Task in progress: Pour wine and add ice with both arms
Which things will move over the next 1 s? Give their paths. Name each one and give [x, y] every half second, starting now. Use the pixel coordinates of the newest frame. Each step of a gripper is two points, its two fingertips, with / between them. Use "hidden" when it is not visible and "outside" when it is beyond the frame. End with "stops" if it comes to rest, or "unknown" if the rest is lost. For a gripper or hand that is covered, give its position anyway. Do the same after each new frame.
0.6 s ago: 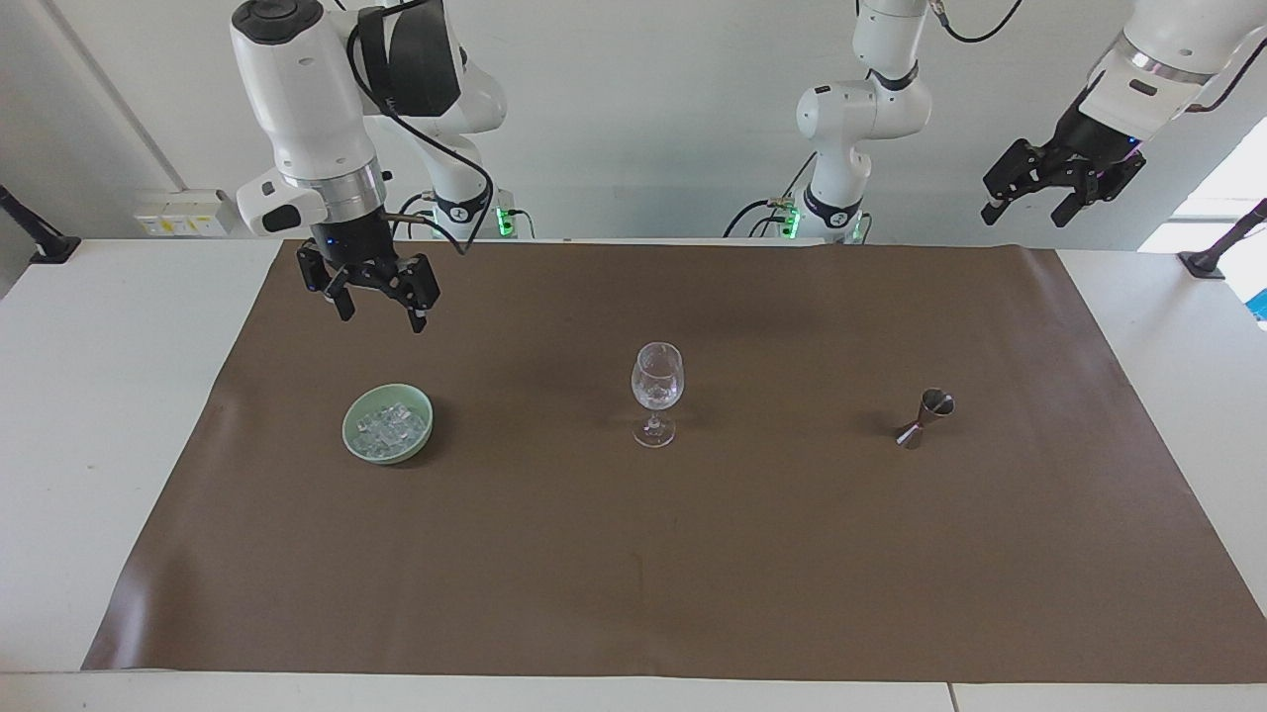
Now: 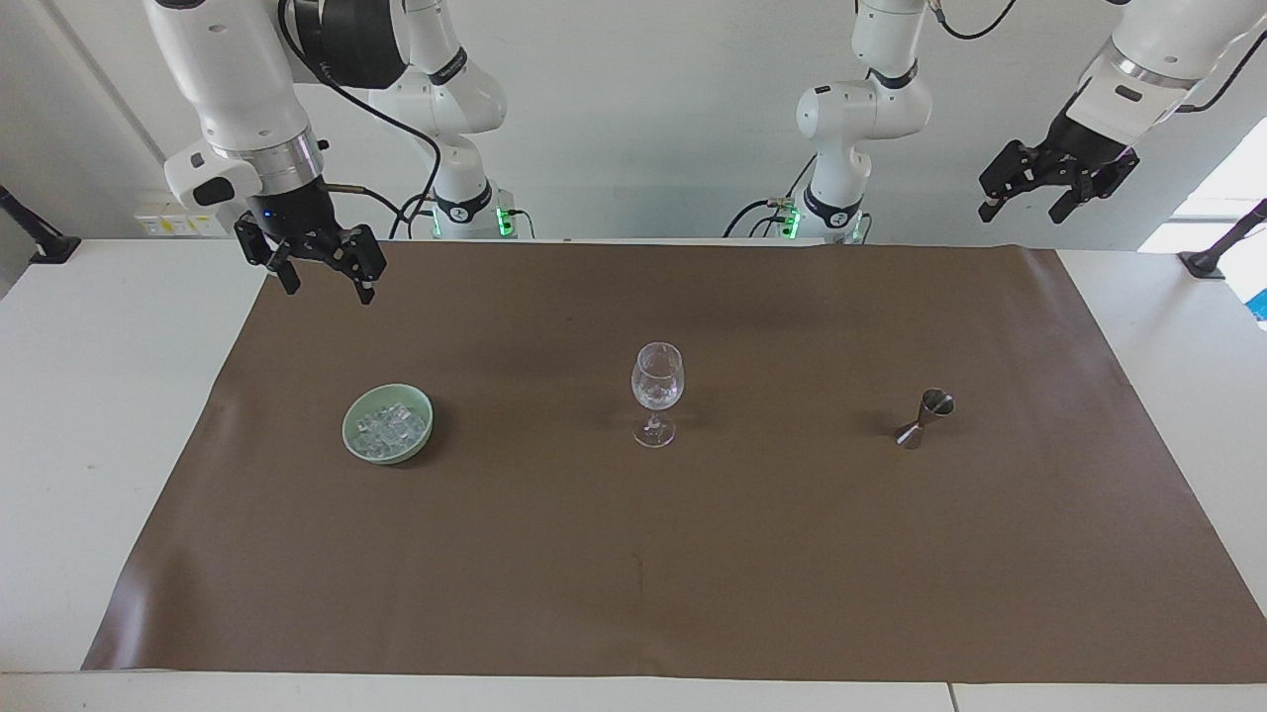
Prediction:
robot's right gripper: [296, 288]/[365, 298] [275, 263]/[344, 270] [281, 240]/[350, 246]

